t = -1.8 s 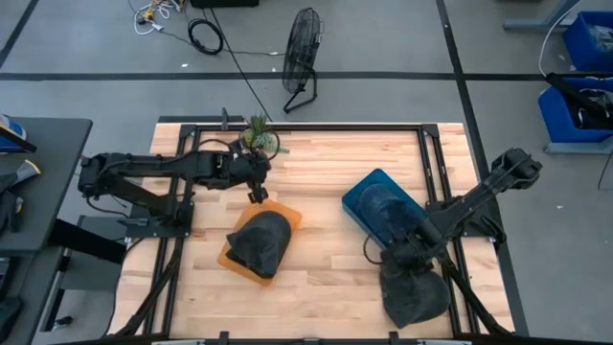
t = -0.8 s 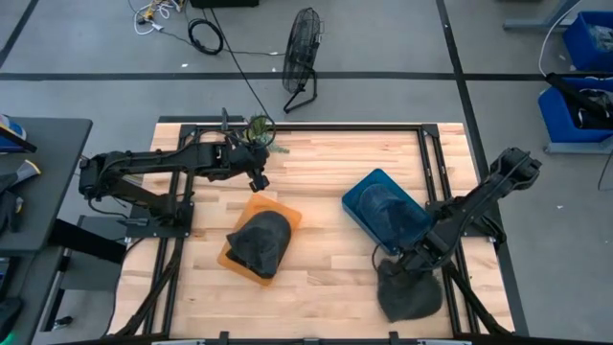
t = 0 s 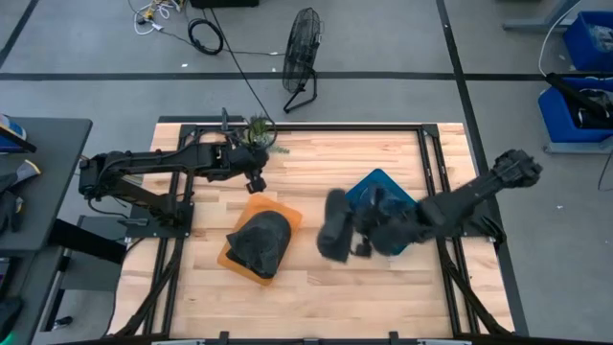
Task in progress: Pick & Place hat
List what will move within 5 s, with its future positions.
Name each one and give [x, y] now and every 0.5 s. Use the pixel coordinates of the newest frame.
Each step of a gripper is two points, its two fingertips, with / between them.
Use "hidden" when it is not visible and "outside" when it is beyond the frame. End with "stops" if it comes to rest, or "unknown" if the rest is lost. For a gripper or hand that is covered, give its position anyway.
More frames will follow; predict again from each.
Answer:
dark gray baseball cap: [337, 225] [298, 210] [281, 210] [301, 180] [294, 176] [288, 180] [283, 191] [277, 201] [265, 224] [256, 241] [255, 244]
robot's left gripper: [258, 154]/[261, 161] [242, 168]/[244, 172] [230, 164]/[231, 165] [260, 172]/[261, 178] [286, 166]/[288, 179] [290, 164]/[292, 176] [284, 168]/[285, 173] [277, 177]/[278, 178] [259, 200]/[260, 201] [250, 217]/[251, 220] [247, 224]/[249, 228]
robot's right gripper: [344, 216]/[344, 216] [301, 200]/[301, 200] [280, 199]/[280, 199] [304, 175]/[304, 174] [300, 166]/[300, 165] [296, 171]/[296, 170] [294, 172]/[294, 172] [303, 184]/[305, 175] [335, 192]/[339, 182] stops

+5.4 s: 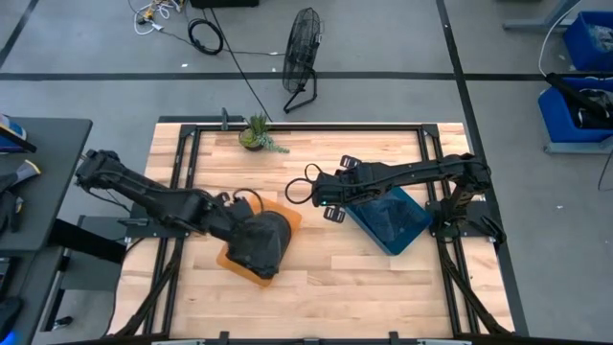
robot's left gripper: [246, 222]/[250, 232] [219, 175]/[226, 184] [204, 158]/[211, 167] [203, 158]/[206, 169] [219, 177]/[221, 189] [230, 181]/[232, 192] [234, 175]/[237, 185] stops
robot's right gripper: [332, 192]/[335, 183] [359, 185]/[363, 175] [363, 203]/[364, 193] [387, 194]/[387, 183] [388, 198]/[388, 188] [389, 205]/[389, 194] [386, 207]/[386, 197] stops

